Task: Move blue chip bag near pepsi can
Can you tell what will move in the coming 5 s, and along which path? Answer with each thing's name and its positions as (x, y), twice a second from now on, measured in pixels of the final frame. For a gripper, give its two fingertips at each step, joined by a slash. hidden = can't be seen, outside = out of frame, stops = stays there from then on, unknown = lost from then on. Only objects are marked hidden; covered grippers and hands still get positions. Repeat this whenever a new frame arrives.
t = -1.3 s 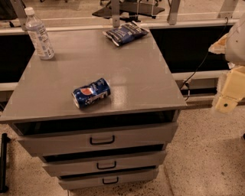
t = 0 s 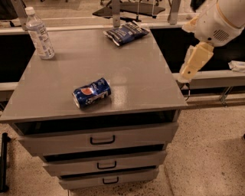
robot gripper: (183, 80)/(183, 28) (177, 69)/(180, 18) (171, 58)/(177, 8) (152, 54)/(163, 13) (136, 49)/(150, 17) (123, 46)/(140, 20) (116, 44)/(135, 22) (109, 43)/(130, 24) (108, 43)/(126, 26) (111, 44)/(124, 29) (113, 45)/(122, 33)

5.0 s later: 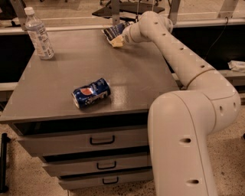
blue chip bag: (124, 33) (125, 32) (123, 28) (117, 35) (113, 46) (120, 57) (124, 64) stops
robot gripper: (113, 45)/(122, 33) (118, 39)/(121, 33) (118, 31)/(119, 28) (117, 37)/(118, 33) (119, 48)/(121, 42) (130, 64)/(129, 58) (136, 73)/(134, 67) (135, 74)/(133, 68) (134, 75)/(132, 68) (144, 80)/(129, 53) (158, 76)/(142, 38)

